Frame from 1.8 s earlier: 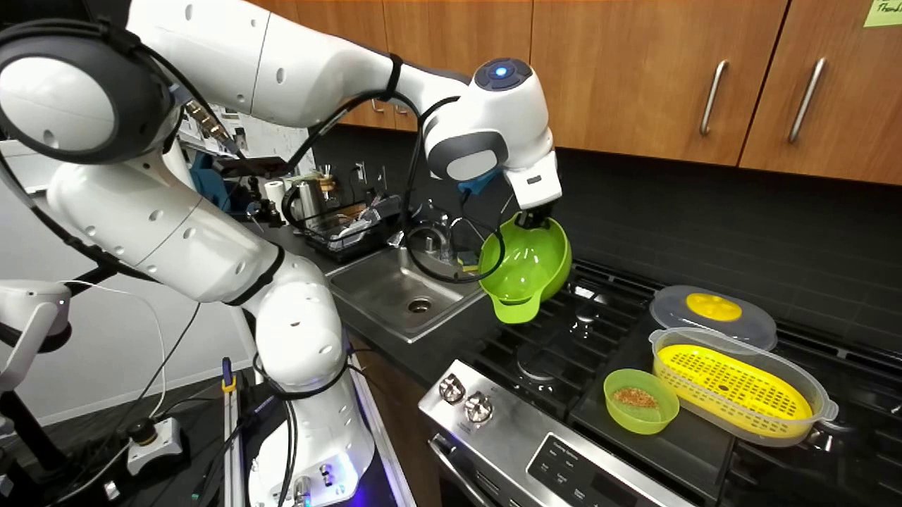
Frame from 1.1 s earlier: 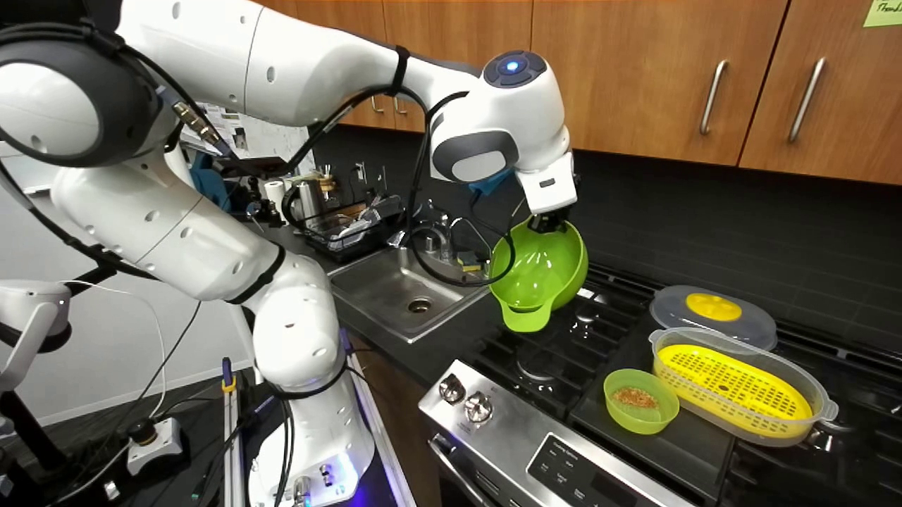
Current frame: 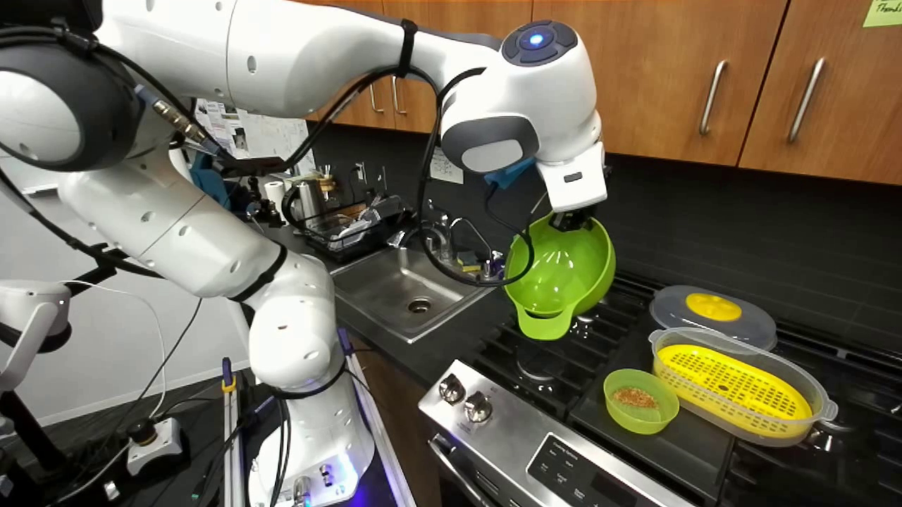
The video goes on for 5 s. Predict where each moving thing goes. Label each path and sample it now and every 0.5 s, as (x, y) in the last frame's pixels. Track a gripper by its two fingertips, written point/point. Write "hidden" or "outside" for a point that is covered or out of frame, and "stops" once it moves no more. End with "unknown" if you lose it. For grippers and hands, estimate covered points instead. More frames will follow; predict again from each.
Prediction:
green plastic colander: (561, 272) (572, 262) (581, 249) (569, 238) (545, 242) (528, 258) (512, 279) (503, 290) (495, 272) (492, 260) (498, 253)
gripper: (588, 226)/(588, 225) (596, 220)/(597, 219) (613, 205)/(614, 204) (591, 193)/(591, 192) (568, 209)/(569, 208) (547, 211)/(547, 210) (532, 239)/(532, 239) (526, 255)/(526, 254) (507, 233)/(507, 233) (501, 225)/(502, 224) (513, 220)/(513, 220)

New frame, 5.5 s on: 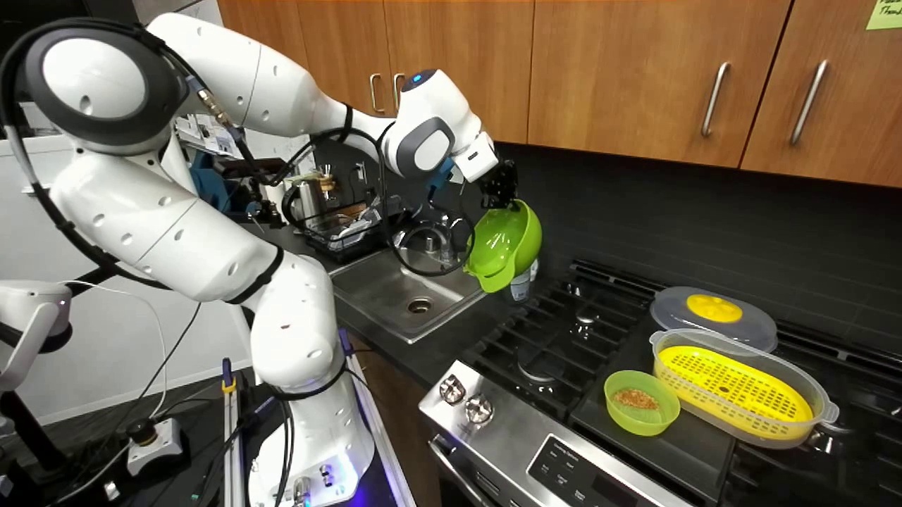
green plastic colander: (505, 245) (517, 257) (526, 266) (535, 273) (539, 273) (541, 266) (542, 260) (545, 256) (545, 263) stops
gripper: (516, 209)/(516, 208) (531, 226)/(531, 226) (540, 240)/(540, 239) (544, 246)/(544, 246) (545, 251)/(545, 251) (540, 246)/(540, 245) (532, 243)/(532, 243) (533, 241)/(533, 241) (530, 250)/(529, 249) stops

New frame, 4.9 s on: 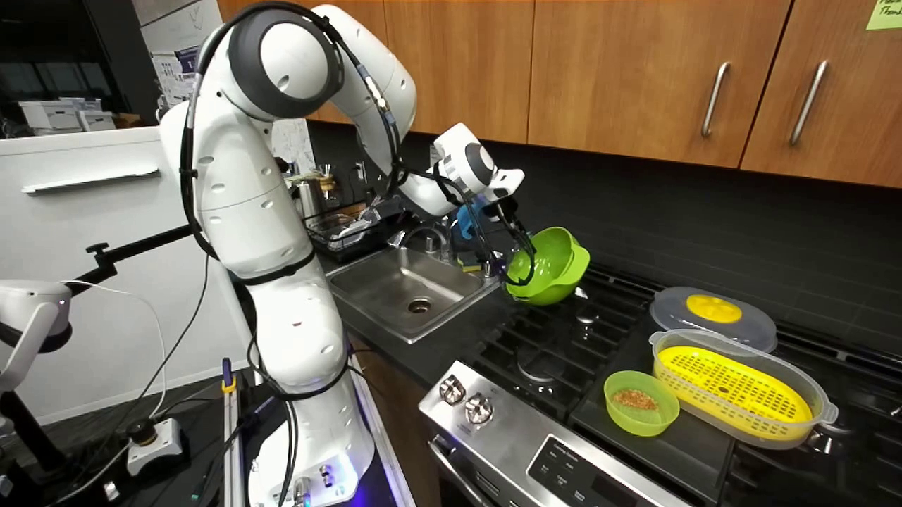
green plastic colander: (547, 266) (549, 265) (551, 265) (550, 263) (551, 263) (556, 264) (557, 265) (557, 266) (558, 269) (564, 283) (561, 285)

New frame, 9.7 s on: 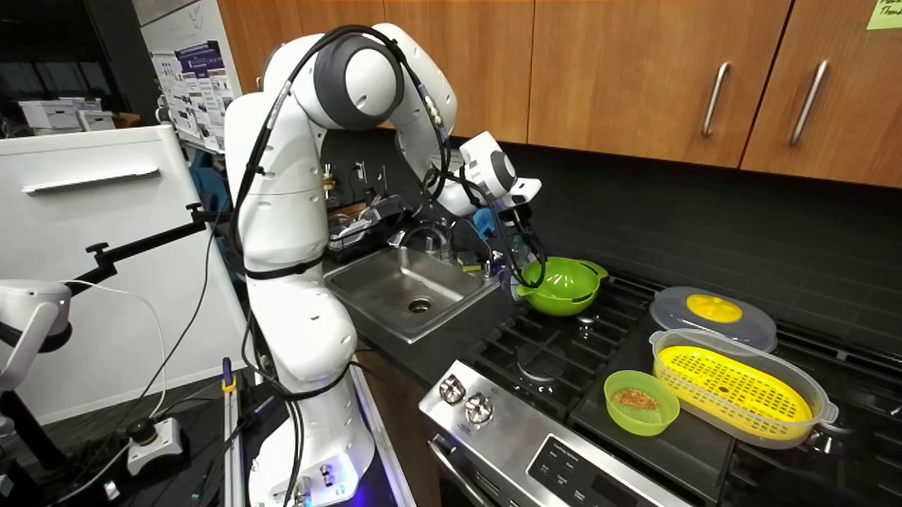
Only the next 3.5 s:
gripper: (544, 260)/(535, 248) (530, 248)/(522, 235) (515, 254)/(515, 238) (496, 281)/(507, 260) (511, 275)/(528, 250) (536, 266)/(555, 238) (544, 266)/(563, 238) (544, 266)/(563, 238)

